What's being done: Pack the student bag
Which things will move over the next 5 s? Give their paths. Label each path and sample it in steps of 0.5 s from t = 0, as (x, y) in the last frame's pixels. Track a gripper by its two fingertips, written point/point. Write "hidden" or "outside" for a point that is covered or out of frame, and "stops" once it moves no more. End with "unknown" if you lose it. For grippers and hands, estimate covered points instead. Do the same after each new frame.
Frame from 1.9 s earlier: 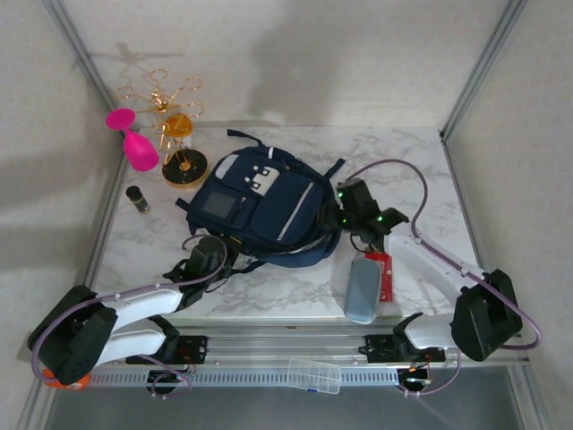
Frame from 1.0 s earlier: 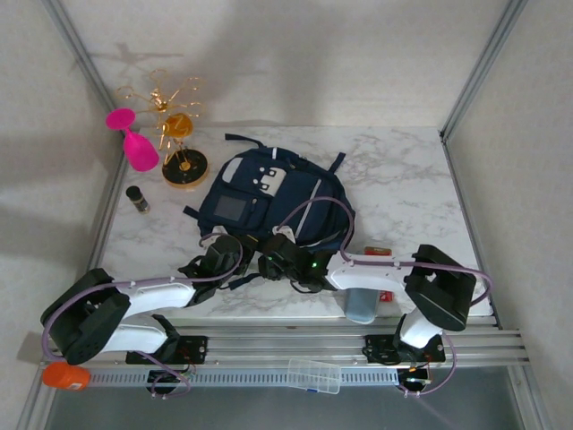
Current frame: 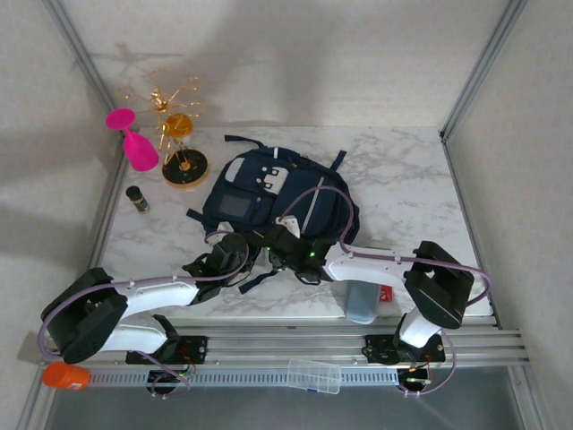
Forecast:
navy blue backpack: (279, 199) (278, 199) (276, 199) (272, 198) (272, 198) (277, 197) (278, 197) (278, 197) (268, 200) (264, 204) (264, 204)
robot's left gripper: (260, 237)/(261, 237) (258, 239)/(258, 239) (251, 234)/(252, 234) (241, 227)/(241, 227) (237, 218)/(237, 217) (236, 221)/(246, 209) (279, 250)/(284, 239) (285, 251)/(285, 251) (238, 238)/(238, 238) (215, 235)/(221, 227) (229, 263)/(236, 249)
robot's right gripper: (277, 252)/(282, 251) (273, 252)/(279, 251) (285, 253)/(287, 252) (291, 257)/(293, 257) (309, 261)/(310, 260) (299, 262)/(299, 262) (297, 262)/(297, 262) (298, 262)/(298, 262) (313, 252)/(313, 252) (288, 263)/(288, 263) (282, 266)/(282, 266)

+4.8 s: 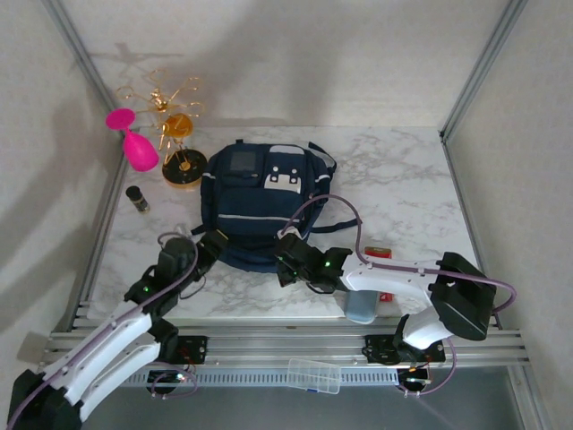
navy blue backpack: (264, 204) (264, 204) (264, 204) (258, 204) (251, 205) (250, 205) (250, 205) (250, 205) (250, 204) (253, 205) (256, 206)
robot's left gripper: (213, 248)/(222, 236) (246, 262)/(253, 247) (264, 255)/(265, 253) (245, 249)/(245, 249) (215, 250)/(215, 250) (218, 250)/(218, 250) (220, 251)/(220, 251) (222, 250)/(222, 250) (222, 247)/(222, 247) (219, 243)/(219, 243) (212, 235)/(212, 235)
robot's right gripper: (282, 266)/(282, 266) (281, 266)/(281, 266) (281, 268)/(281, 268) (285, 261)/(285, 261) (319, 245)/(319, 245) (263, 270)/(272, 262) (258, 271)/(269, 260) (255, 271)/(260, 266) (262, 263)/(262, 263) (296, 249)/(297, 249) (295, 260)/(295, 260)

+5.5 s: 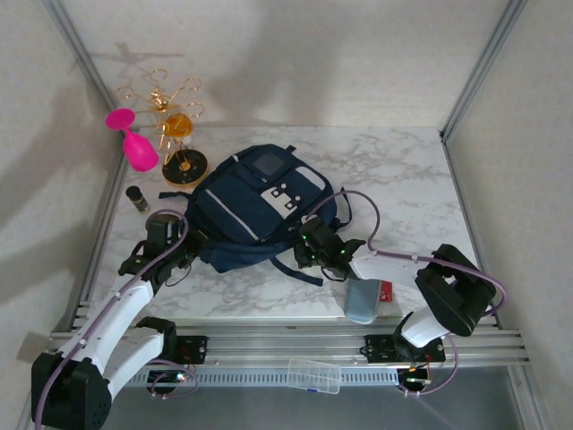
navy blue backpack: (259, 206) (260, 207) (260, 208) (260, 208) (260, 208) (274, 203) (285, 197) stops
robot's left gripper: (200, 240)/(201, 238) (198, 229)/(208, 218) (216, 228)/(225, 217) (217, 233)/(227, 222) (218, 235)/(228, 223) (234, 220)/(243, 209) (239, 180)/(251, 169) (267, 217)/(279, 211) (291, 232)/(302, 228) (298, 227)/(308, 223) (287, 222)/(294, 220)
robot's right gripper: (298, 251)/(301, 250) (298, 224)/(316, 226) (290, 207)/(303, 212) (286, 211)/(300, 218) (291, 209)/(291, 209) (306, 196)/(306, 196) (321, 193)/(321, 193) (314, 199)/(314, 199) (307, 202)/(307, 202) (311, 203)/(311, 203) (313, 201)/(313, 201)

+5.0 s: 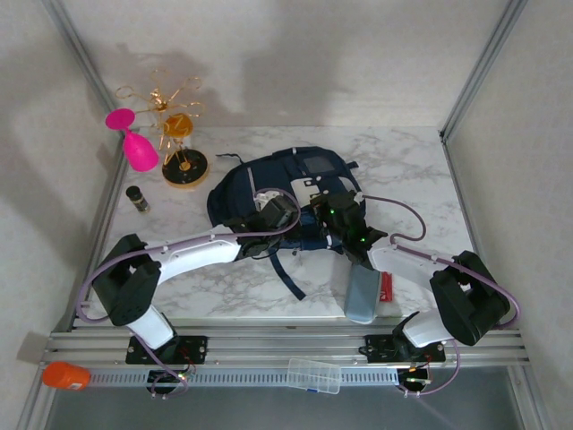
navy blue backpack: (285, 199) (288, 198) (287, 199) (287, 194) (287, 193) (280, 189) (298, 189) (296, 189) stops
robot's left gripper: (287, 222)/(294, 220) (294, 221)/(299, 219) (293, 217)/(294, 217) (284, 220)/(284, 220) (283, 220)/(283, 220) (277, 221)/(277, 221) (268, 232)/(268, 232) (274, 232)/(274, 232) (275, 231)/(275, 231) stops
robot's right gripper: (313, 201)/(313, 201) (315, 200)/(315, 200) (321, 197)/(321, 197) (318, 187)/(320, 191) (302, 206)/(311, 222) (293, 201)/(294, 201) (321, 191)/(322, 192) (308, 200)/(323, 211) (293, 204)/(305, 217) (285, 206)/(298, 219) (290, 212)/(293, 215)

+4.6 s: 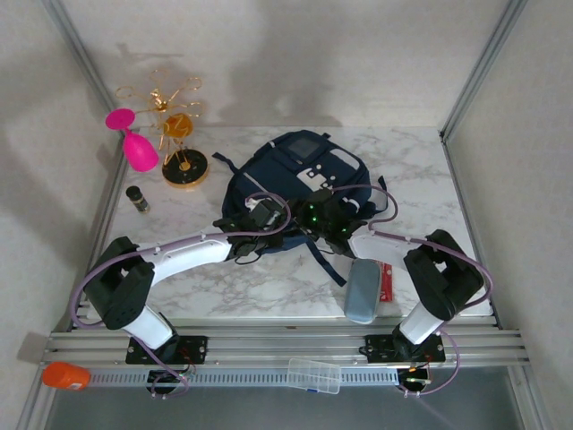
navy blue backpack: (295, 189) (293, 187) (293, 188) (281, 194) (262, 204) (265, 204) (265, 206) (264, 207) (263, 208) (267, 205) (274, 198)
robot's left gripper: (275, 234)/(275, 234) (273, 234)/(280, 233) (274, 233)/(274, 233) (258, 233)/(258, 233) (287, 244)/(287, 244) (265, 248)/(265, 248) (270, 247)/(270, 247) (267, 249)/(267, 249) (265, 249)/(265, 249) (261, 247)/(261, 247) (260, 240)/(260, 240)
robot's right gripper: (285, 209)/(297, 221) (290, 212)/(293, 215) (290, 210)/(292, 212) (278, 203)/(280, 204) (297, 204)/(299, 205) (298, 202)/(303, 205) (285, 209)/(299, 222) (280, 200)/(294, 218) (275, 221)/(293, 236) (282, 230)/(284, 231) (314, 195)/(314, 195)

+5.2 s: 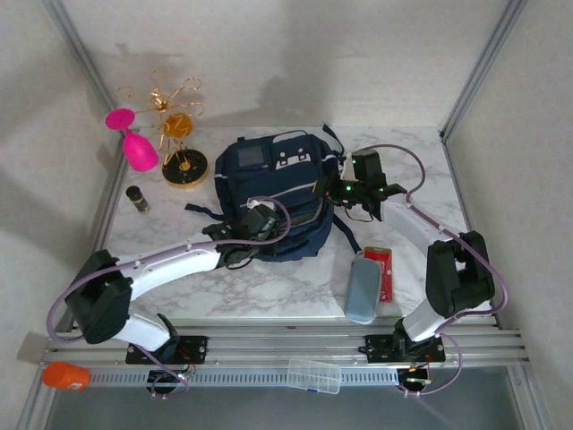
navy blue backpack: (277, 195) (278, 195) (277, 194) (277, 193) (279, 191) (282, 190) (283, 190) (285, 188) (290, 181) stops
robot's left gripper: (269, 235)/(269, 235) (272, 234)/(272, 234) (273, 234)/(273, 234) (274, 233)/(274, 233) (261, 231)/(261, 231) (247, 226)/(247, 226) (274, 234)/(286, 237) (279, 225)/(295, 230) (303, 206)/(317, 210) (280, 214)/(293, 215) (281, 231)/(288, 230)
robot's right gripper: (314, 190)/(317, 191) (315, 201)/(334, 213) (297, 218)/(308, 232) (299, 217)/(300, 218) (304, 213)/(304, 213) (318, 206)/(318, 206) (318, 204)/(318, 204) (322, 201)/(322, 201) (313, 191)/(324, 205) (314, 199)/(328, 213) (303, 200)/(320, 214)

